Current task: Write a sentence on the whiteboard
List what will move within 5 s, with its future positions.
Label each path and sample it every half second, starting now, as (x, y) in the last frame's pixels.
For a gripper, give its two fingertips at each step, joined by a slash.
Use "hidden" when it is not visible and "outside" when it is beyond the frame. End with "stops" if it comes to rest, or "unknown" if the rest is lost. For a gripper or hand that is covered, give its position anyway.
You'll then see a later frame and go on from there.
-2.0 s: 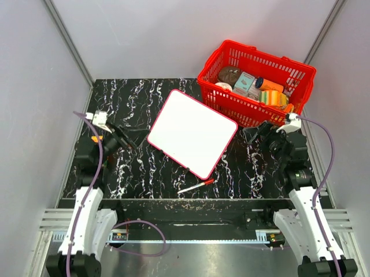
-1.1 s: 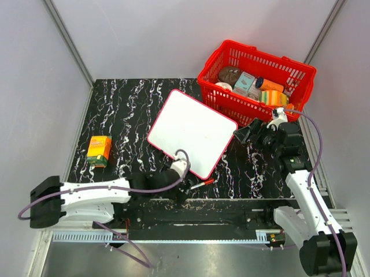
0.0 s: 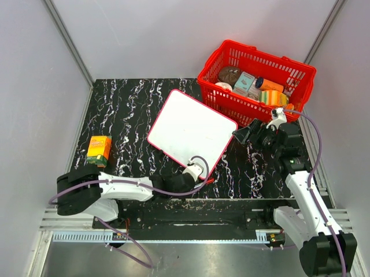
white marker with red cap: (196, 186) (203, 190) (207, 183) (207, 156) (209, 144) (209, 145) (209, 145) (210, 144) (210, 144) (210, 144) (209, 148)
robot's left gripper: (186, 189)/(189, 191) (194, 198)/(194, 198) (201, 189)/(201, 189) (196, 160)/(196, 160) (199, 157)/(199, 157) (199, 157)/(199, 157) (197, 153)/(201, 159) (201, 157)/(201, 157) (200, 157)/(201, 157) (198, 154)/(203, 161) (180, 146)/(193, 160)
robot's right gripper: (234, 133)/(247, 136) (234, 133)/(247, 137) (234, 132)/(247, 132) (222, 138)/(227, 134) (205, 144)/(207, 140) (204, 147)/(204, 145) (202, 148)/(202, 147) (203, 145)/(204, 144) (203, 147)/(204, 145) (203, 146)/(203, 145) (206, 148)/(206, 148)

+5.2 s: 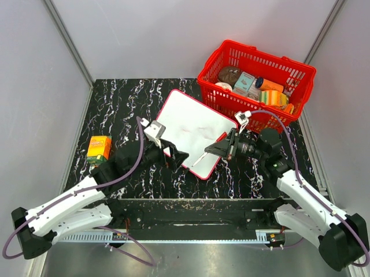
robot's left gripper: (172, 143)/(188, 153) (150, 151)/(166, 152) (155, 157)/(163, 158) (159, 155)/(164, 155) (162, 158)/(165, 159) (172, 168)/(174, 168) (173, 176)/(186, 180) (171, 164)/(186, 169) (163, 158)/(177, 160) (149, 150)/(162, 149) (142, 145)/(155, 145)

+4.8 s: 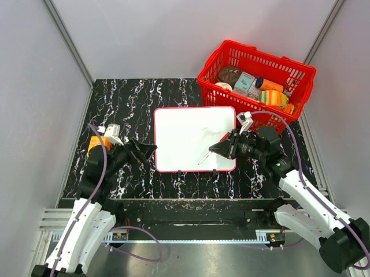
white marker with red cap: (213, 148) (215, 149) (216, 150) (216, 150) (216, 150) (217, 150) (217, 150) (217, 150) (217, 150) (215, 144) (211, 136)
robot's left gripper: (143, 146)/(156, 145) (146, 146)/(159, 145) (146, 141)/(159, 143) (149, 145)/(162, 144) (148, 141)/(162, 139) (143, 140)/(158, 138) (151, 135)/(164, 133) (152, 130)/(163, 130) (163, 130)/(168, 131) (167, 133)/(167, 133) (166, 141)/(166, 141)
robot's right gripper: (211, 148)/(211, 148) (212, 149)/(212, 149) (212, 149)/(213, 149) (213, 149)/(213, 149) (214, 149)/(214, 149) (214, 149)/(214, 149) (214, 149)/(214, 149) (214, 149)/(214, 149) (214, 150)/(215, 150) (214, 148)/(214, 148) (212, 136)/(213, 136)

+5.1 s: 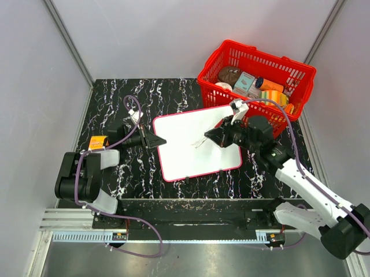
white marker with red cap: (210, 133) (195, 122) (180, 119) (180, 116) (177, 116) (176, 117) (178, 122) (180, 123) (179, 120) stops
robot's right gripper: (207, 133)/(207, 133) (193, 118)/(193, 118) (177, 118)/(178, 117) (177, 115)/(177, 115) (173, 118)/(173, 117) (173, 117)/(173, 117) (175, 121)/(175, 121) (177, 124)/(177, 123) (177, 118)/(177, 118) stops

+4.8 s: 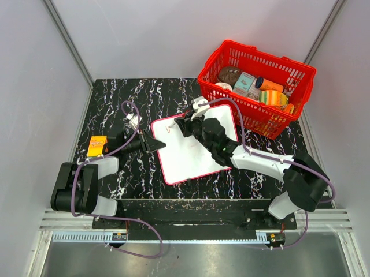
white marker with red cap: (180, 119) (183, 123) (183, 123) (183, 118) (188, 118) (189, 120) (187, 120) (187, 118) (186, 119) stops
robot's right gripper: (178, 118)/(178, 118) (180, 122)/(180, 121) (180, 122)/(181, 122) (181, 116)/(181, 116) (186, 118)/(186, 118) (186, 119)/(187, 119) (185, 120)/(186, 120) (185, 118)/(185, 118) (184, 118)/(184, 118) (183, 120)/(183, 120) (185, 121)/(185, 121)

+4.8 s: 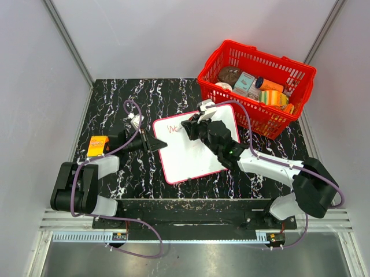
white marker with red cap: (187, 122) (187, 120) (188, 119) (188, 120) (190, 121) (193, 119) (193, 117) (191, 117) (191, 119) stops
robot's right gripper: (184, 121)/(185, 121) (186, 119)/(186, 119) (186, 118)/(186, 118) (186, 119)/(186, 119) (187, 121)/(188, 121) (193, 115)/(193, 115) (190, 115)/(190, 115) (189, 116)/(189, 116) (189, 117)/(189, 117) stops

